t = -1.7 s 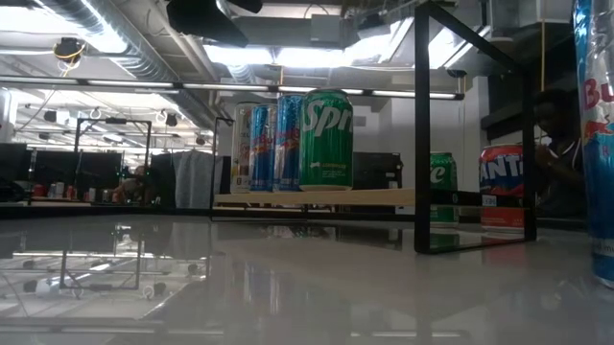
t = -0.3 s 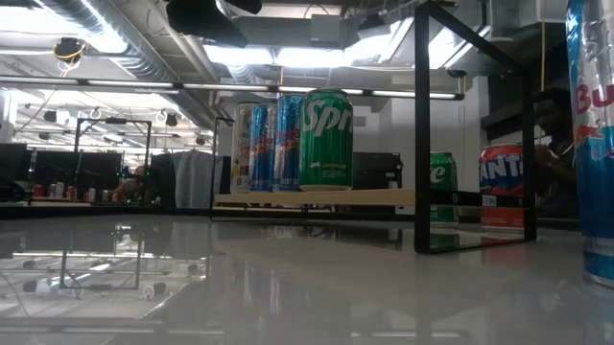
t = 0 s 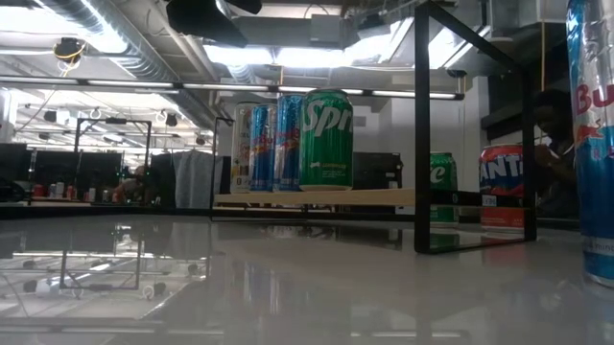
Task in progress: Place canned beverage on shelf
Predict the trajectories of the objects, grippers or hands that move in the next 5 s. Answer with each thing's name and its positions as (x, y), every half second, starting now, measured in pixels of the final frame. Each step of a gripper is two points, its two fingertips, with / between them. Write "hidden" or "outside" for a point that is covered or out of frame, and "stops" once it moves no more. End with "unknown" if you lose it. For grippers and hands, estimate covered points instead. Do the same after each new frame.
blue and silver Red Bull can: (602, 132) (602, 132) (602, 132) (602, 132) (602, 118) (601, 93) (601, 69) (481, 35) (361, 2) (322, 72) (307, 120)
robot's left gripper: (247, 44)/(259, 13) (247, 44)/(259, 13) (247, 44)/(259, 13) (247, 44)/(259, 13) (247, 45)/(258, 14) (247, 45)/(258, 14) (247, 45)/(258, 14) (247, 46)/(256, 11) (241, 35)/outside (221, 10)/outside (212, 60)/(182, 9)
robot's right gripper: outside/(601, 52) outside/(604, 57) outside/(578, 58) outside/(569, 67) outside/(568, 85) outside/(579, 79) outside/(577, 6) outside outside (335, 17)/(289, 32) (326, 74)/(279, 85)

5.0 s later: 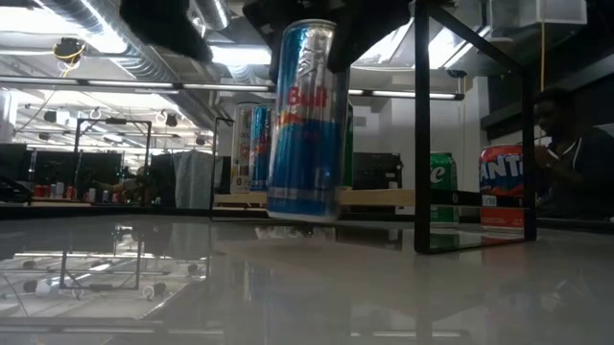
blue and silver Red Bull can: (307, 120) (309, 120) (287, 134) (277, 139) (276, 146) (276, 149) (276, 149) (273, 151) (272, 152) stops
robot's left gripper: (212, 60)/(182, 9) (243, 157)/(230, 163) (255, 179)/(251, 195) (219, 177)/(192, 199) (212, 174)/(181, 195) (213, 173)/(183, 194) (214, 173)/(184, 193) (224, 174)/(205, 194) (224, 174)/(206, 194) (243, 172)/(241, 184) (232, 171)/(213, 178)
robot's right gripper: (326, 74)/(279, 85) (329, 75)/(278, 88) (315, 77)/(266, 90) (290, 84)/(253, 97) (288, 98)/(251, 109) (289, 100)/(252, 110) (289, 100)/(252, 110) (292, 99)/(250, 111) (298, 102)/(249, 114) (310, 89)/(262, 103) (304, 108)/(269, 110)

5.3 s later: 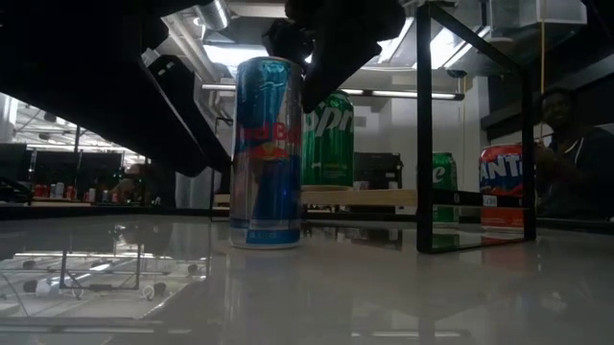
blue and silver Red Bull can: (267, 152) (267, 152) (267, 152) (267, 152) (267, 152) (267, 152) (270, 143) (279, 121) (311, 85) (378, 29) (388, 62)
robot's left gripper: (229, 167)/(205, 171) (226, 170)/(197, 174) (224, 172)/(195, 176) (224, 172)/(195, 176) (224, 171)/(194, 176) (224, 171)/(194, 176) (224, 171)/(194, 176) (223, 171)/(190, 176) (215, 169)/(172, 173) (240, 173)/(228, 179) (248, 142)/(244, 135)
robot's right gripper: (300, 114)/(270, 111) (312, 92)/(283, 97) outside/(288, 53) (279, 22)/(275, 63) (270, 82)/(270, 104) (274, 114)/(274, 127) (269, 121)/(269, 131) (271, 115)/(269, 127) (309, 42)/(302, 64) outside/(375, 7) (397, 32)/(388, 48)

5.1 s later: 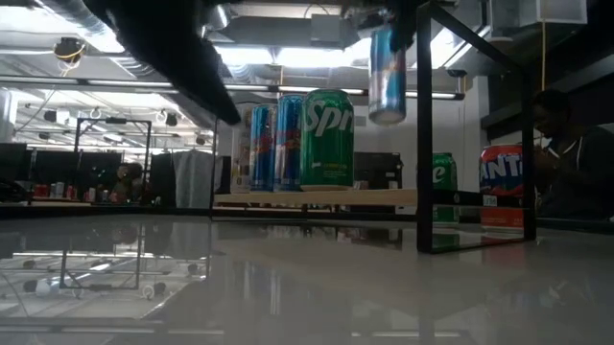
blue and silver Red Bull can: (388, 74) (366, 115) (351, 140) (346, 141) (343, 141) (342, 141) hidden hidden hidden hidden hidden
robot's left gripper: (240, 125)/(231, 114) (225, 87)/(208, 56) (215, 105)/(200, 75) stops
robot's right gripper: (392, 50)/(384, 64) (363, 104)/(358, 113) (354, 125)/(349, 133) (348, 128)/(342, 133) (345, 127)/(339, 132) (342, 128)/(337, 133) (337, 127)/(332, 133) (338, 126)/(331, 133) (357, 94)/(348, 105) (398, 106)/(407, 115) (417, 142)/(439, 148)

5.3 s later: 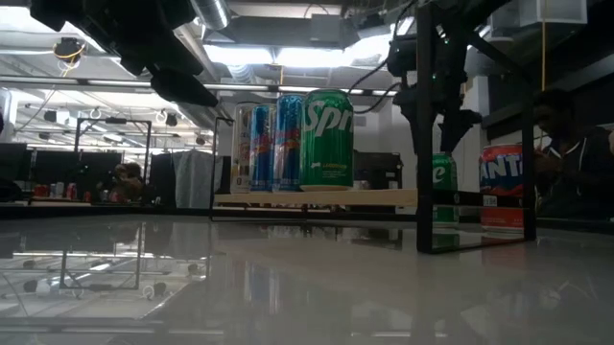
robot's right gripper: (418, 154)/(442, 159) (418, 169)/(442, 174) (420, 169)/(443, 174) (420, 169)/(443, 174) (420, 167)/(441, 175) (425, 167)/(432, 174) (426, 167)/(431, 174) (425, 165)/(428, 173) (420, 165)/(414, 170) (408, 148)/(409, 156) (415, 141)/(431, 148)

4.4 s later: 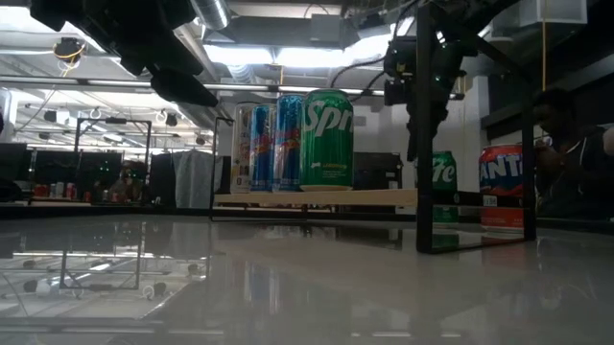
robot's right gripper: (410, 155)/(410, 162) (415, 140)/(430, 148) (416, 142)/(435, 145) (424, 155)/(445, 156) (418, 157)/(440, 159) (416, 168)/(437, 170) (419, 169)/(434, 170) (436, 167)/(417, 169) (436, 168)/(412, 168) stops

